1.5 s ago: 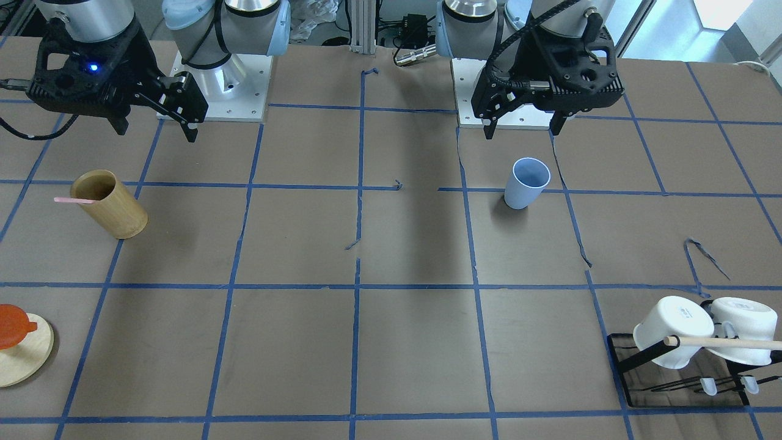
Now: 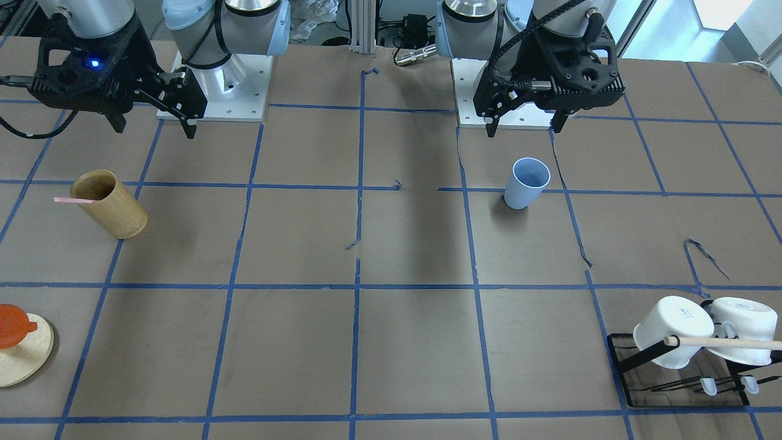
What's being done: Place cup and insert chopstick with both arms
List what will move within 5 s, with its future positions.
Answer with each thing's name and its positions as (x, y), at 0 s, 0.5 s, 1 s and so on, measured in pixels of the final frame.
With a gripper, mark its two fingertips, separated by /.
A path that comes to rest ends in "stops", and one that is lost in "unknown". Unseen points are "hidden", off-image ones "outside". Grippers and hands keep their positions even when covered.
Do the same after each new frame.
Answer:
robot's left gripper: (551, 130)/(492, 134) (552, 129)/(493, 133) (552, 128)/(493, 133) (552, 128)/(493, 133) (552, 128)/(493, 132) (551, 127)/(492, 132) (551, 127)/(492, 132) (552, 127)/(493, 132) (559, 132)/(501, 134) (555, 152)/(505, 152) (541, 162)/(496, 163)
robot's right gripper: (191, 134)/(126, 129) (191, 132)/(126, 128) (192, 131)/(127, 128) (194, 131)/(130, 128) (200, 131)/(136, 129) (188, 144)/(125, 142) (127, 160)/(65, 159) (87, 174)/(27, 177) (77, 190)/(19, 193) (82, 196)/(35, 199) (79, 200)/(56, 202)

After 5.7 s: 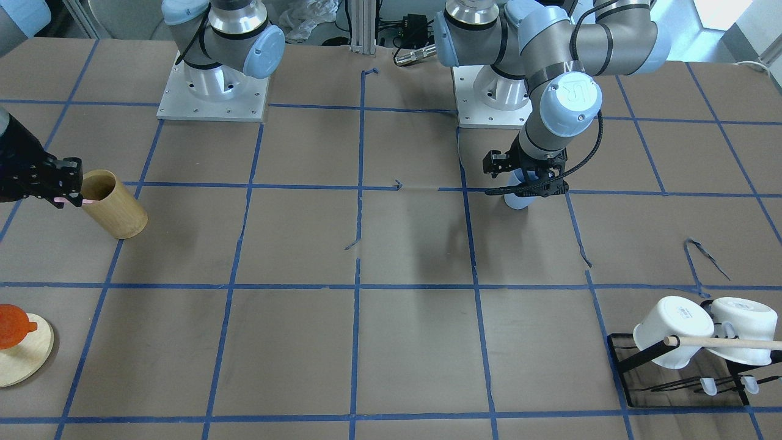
light blue cup: (527, 183) (527, 183) (524, 187) (522, 192) (480, 198) (436, 203) (394, 210) (357, 217) (350, 220) stops
pink chopstick: (89, 202) (89, 202) (89, 197) (88, 192) (81, 189) (74, 185) (95, 193) (145, 211) (168, 215) (180, 214) (196, 213)
robot's left gripper: (535, 170)/(496, 172) (519, 171)/(502, 172) (514, 175)/(512, 175) (508, 182)/(506, 183) (468, 184)/(465, 185) (424, 192)/(421, 193) (380, 211)/(378, 213) (348, 219)/(346, 221) (346, 215)/(337, 227) (360, 209)/(326, 237) (416, 188)/(365, 201)
robot's right gripper: (80, 202)/(64, 203) (78, 204)/(64, 205) (73, 202)/(67, 203) (59, 193)/(54, 194) (15, 169)/(9, 170) outside (56, 190)/(49, 191) (117, 198)/(109, 199) (140, 202)/(133, 203) (157, 202)/(150, 203) (175, 199)/(167, 200)

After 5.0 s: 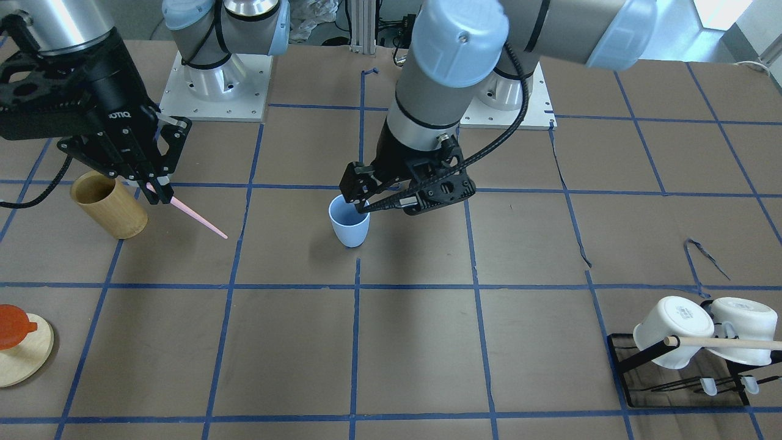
pink chopstick: (192, 214) (261, 204) (297, 196) (325, 187) (328, 178) (331, 169) (331, 185) (331, 200) (331, 216) stops
robot's left gripper: (412, 190)/(362, 204) (502, 157)/(445, 154) (544, 139)/(487, 137) (550, 149)/(493, 151) stops
robot's right gripper: (171, 200)/(164, 201) (251, 189)/(244, 190) (300, 179)/(293, 179) (324, 165)/(318, 165) (326, 146)/(319, 146) (327, 148)/(320, 148) (330, 158)/(324, 158) (335, 162)/(318, 161) (349, 157)/(288, 153) (276, 175)/(214, 166) (235, 170)/(176, 161)

